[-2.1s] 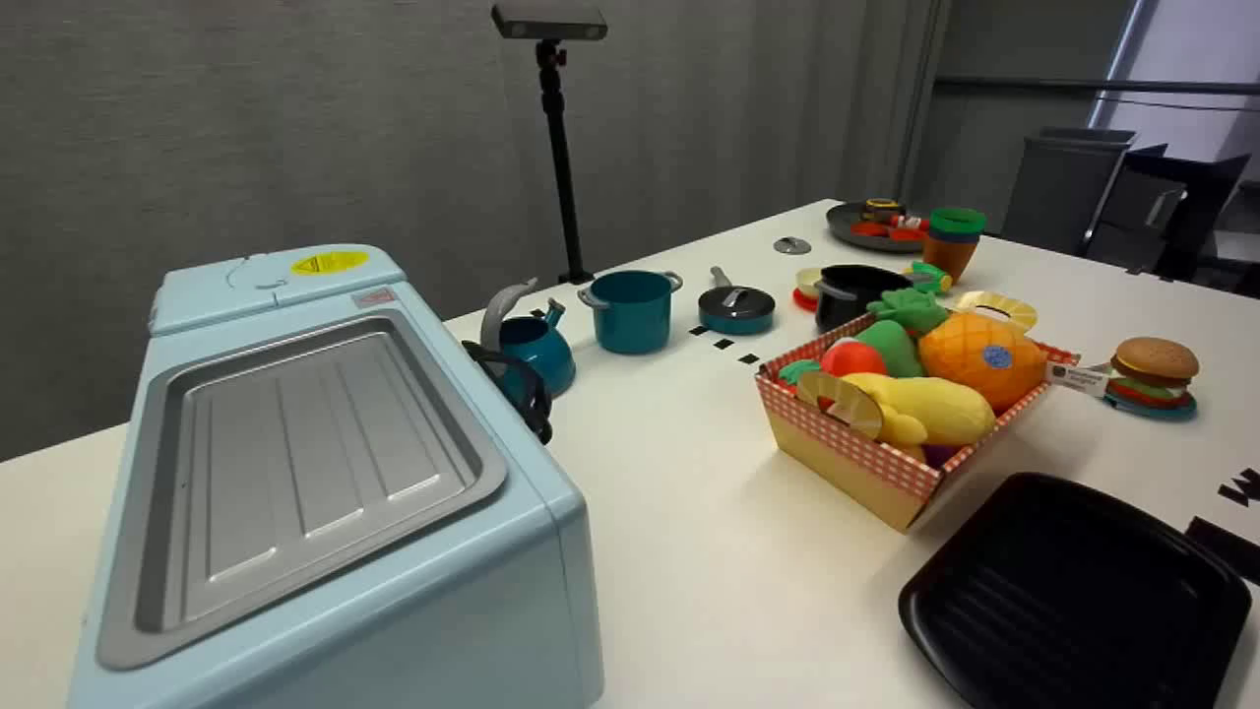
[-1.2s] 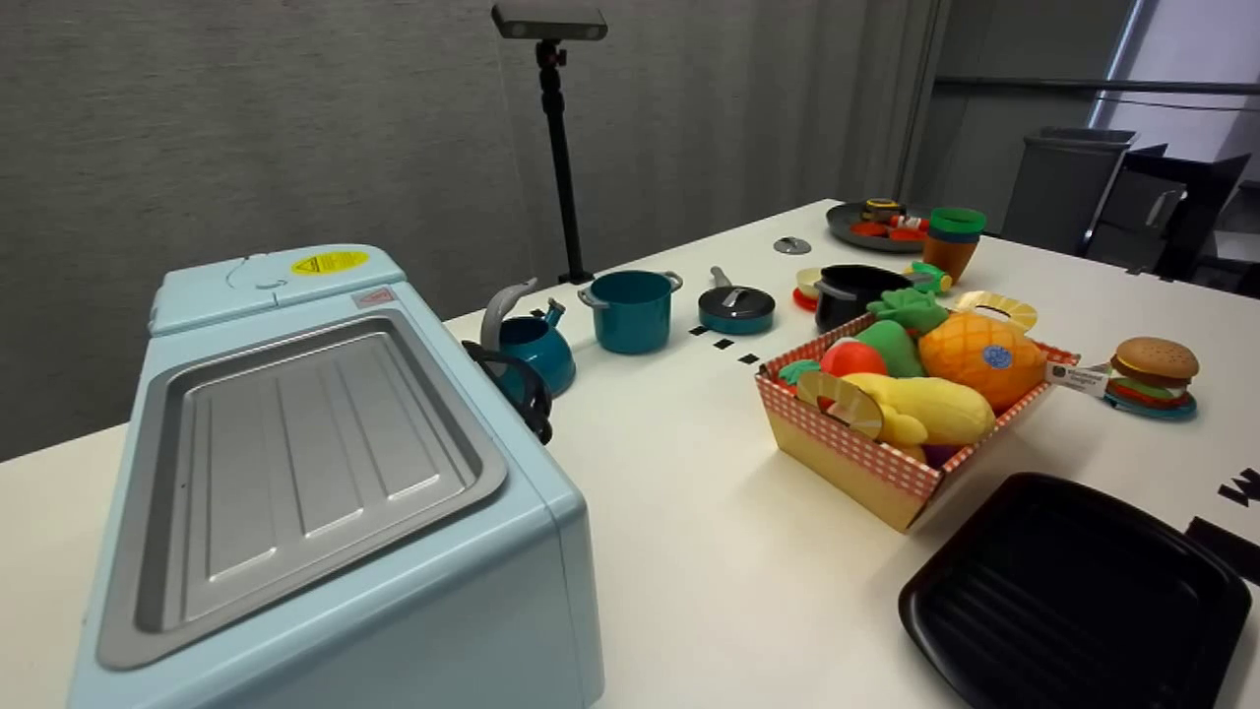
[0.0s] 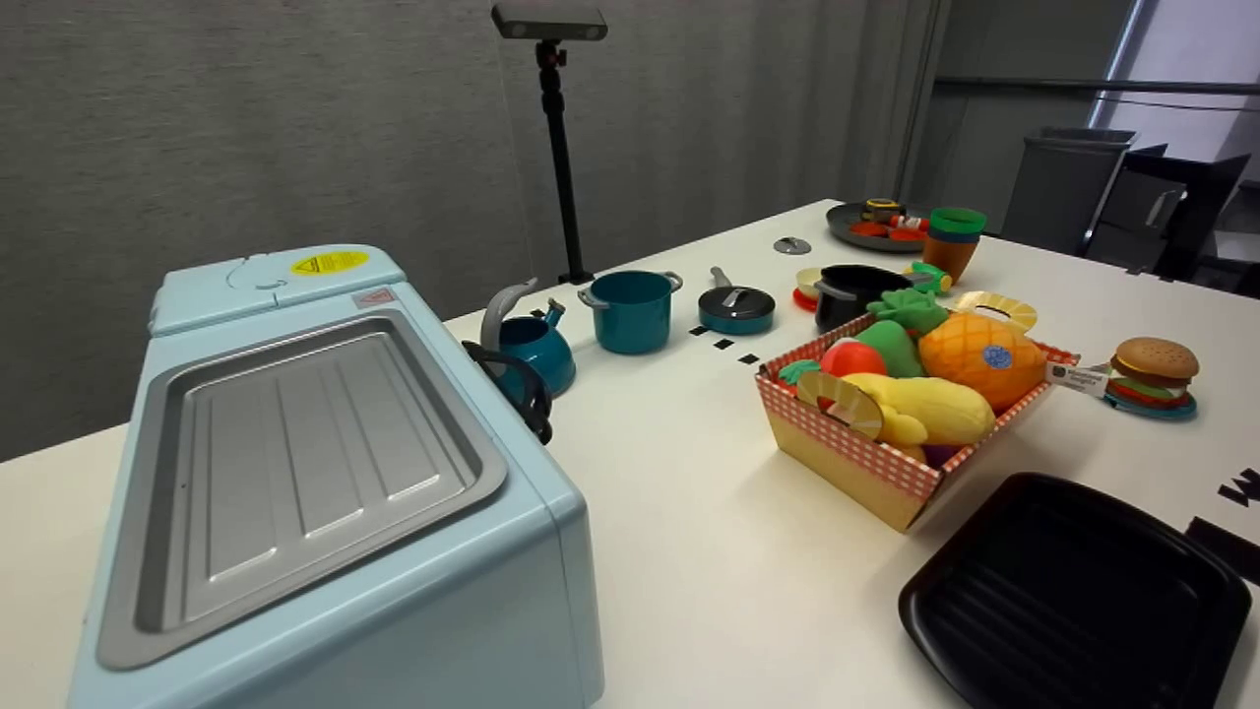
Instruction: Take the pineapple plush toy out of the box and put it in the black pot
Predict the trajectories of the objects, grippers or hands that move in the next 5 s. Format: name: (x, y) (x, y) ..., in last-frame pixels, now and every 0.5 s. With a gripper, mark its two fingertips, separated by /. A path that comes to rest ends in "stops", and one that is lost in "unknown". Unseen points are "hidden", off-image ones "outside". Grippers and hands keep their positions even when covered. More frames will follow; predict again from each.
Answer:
gripper: outside outside (1240, 71)/(1235, 87) (1171, 119)/(1157, 142) (1166, 118)/(1153, 140) (1162, 146)/(1148, 172) (1112, 202)/(1094, 231) (1072, 256)/(1051, 289) (1033, 290)/(1009, 324) (1006, 316)/(977, 348) (995, 360)/(968, 392)

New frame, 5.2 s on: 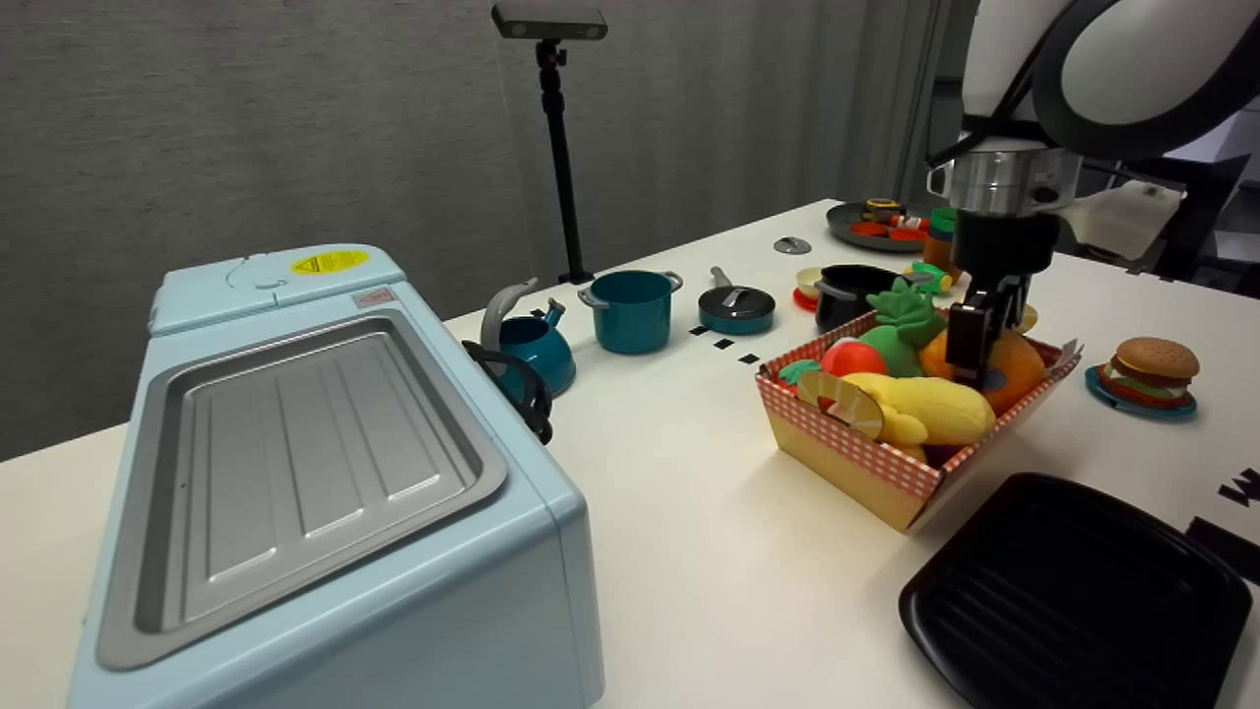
pineapple plush toy: (969, 354) (962, 303) (957, 249) (957, 185) (953, 160) (938, 125) (930, 113) (925, 116) (915, 118) (908, 122) (908, 126)
gripper: (988, 371)/(967, 396) (976, 360)/(966, 371) (965, 271)/(957, 277) (961, 212)/(953, 218) (956, 188)/(948, 193) (939, 155)/(929, 159) (931, 142)/(919, 142) (933, 151)/(920, 149) (920, 145)/(904, 143) (910, 147)/(893, 145) (911, 149)/(893, 147)

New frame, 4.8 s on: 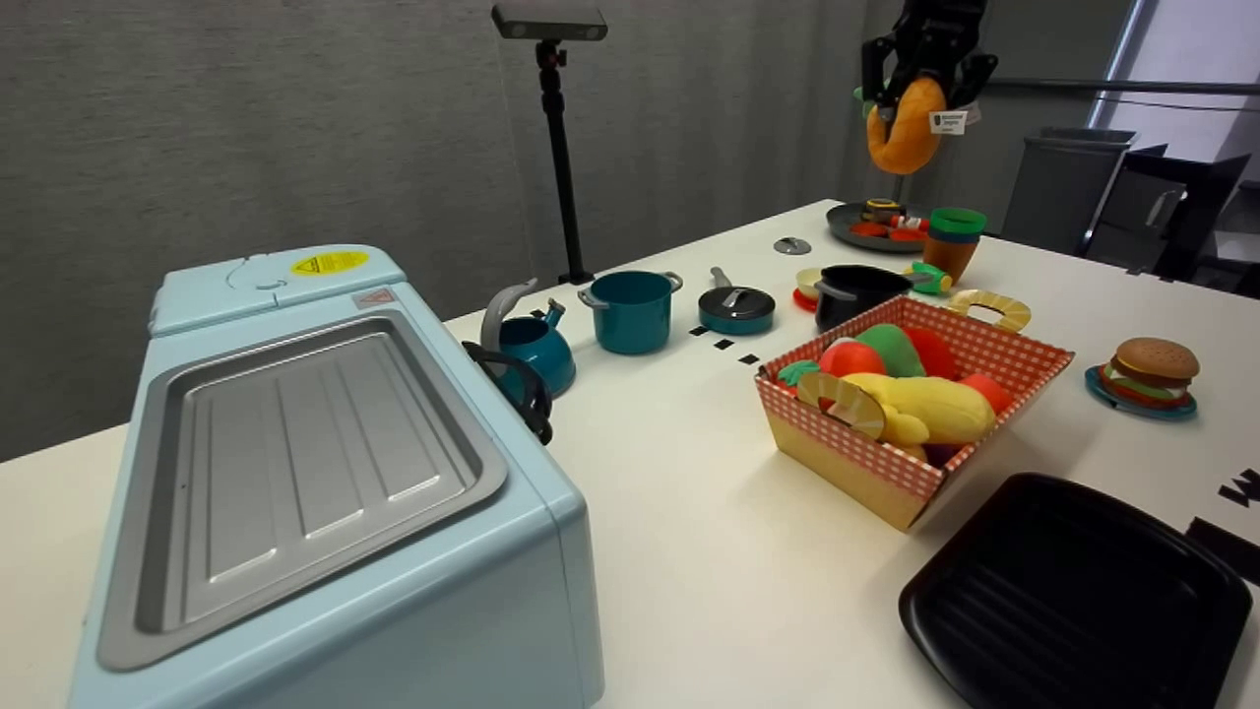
pineapple plush toy: (908, 126) (903, 137) (881, 199) (872, 256) stops
gripper: (911, 150)/(894, 147) (924, 147)/(879, 142) (941, 134)/(863, 125) (940, 133)/(862, 123) (938, 130)/(860, 121) (933, 116)/(855, 109) (930, 98)/(854, 101) (952, 109)/(879, 116) (1001, 150)/(928, 166) stops

